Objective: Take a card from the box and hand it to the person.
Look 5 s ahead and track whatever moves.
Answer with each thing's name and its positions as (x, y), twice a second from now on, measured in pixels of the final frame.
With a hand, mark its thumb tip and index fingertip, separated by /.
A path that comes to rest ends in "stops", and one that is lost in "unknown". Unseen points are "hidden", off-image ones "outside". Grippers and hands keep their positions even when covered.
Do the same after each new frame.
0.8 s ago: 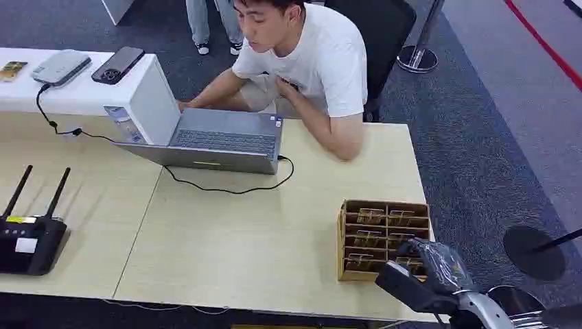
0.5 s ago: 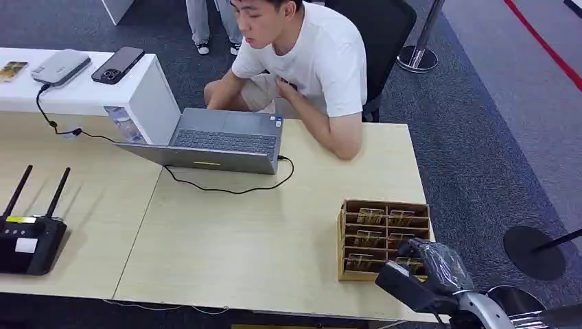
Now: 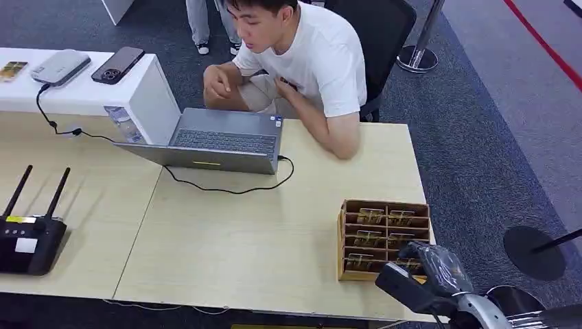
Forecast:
small gold card: (409, 267) (409, 267) (409, 268) (410, 270) (408, 263) (398, 229) (385, 217) (336, 193) (330, 176) (325, 160) (321, 147)
robot hand: (407, 274)/(399, 255) (406, 272)/(399, 257) (405, 270)/(399, 259) (404, 270)/(399, 263) (402, 264)/(398, 256) (395, 232)/(390, 225) (386, 224)/(383, 219) (331, 201)/(330, 195) (320, 198)/(323, 174) (308, 195)/(315, 153) (299, 193)/(309, 136)
human hand on the left: (228, 89)/(225, 97) (236, 99)/(229, 110) (243, 107)/(232, 120) (240, 101)/(230, 112) (235, 79)/(226, 79) (241, 45)/(228, 24) (235, 36)/(226, 25) (245, 15)/(256, 24) (244, 14)/(257, 22) stops
human hand on the right: (286, 84)/(274, 77) (286, 84)/(274, 77) (286, 84)/(274, 77) (286, 84)/(274, 77) (286, 84)/(274, 77) (286, 84)/(274, 77) (281, 64)/(268, 75) (338, 140)/(326, 167) (333, 138)/(324, 155) (329, 135)/(321, 143) (325, 134)/(318, 133)

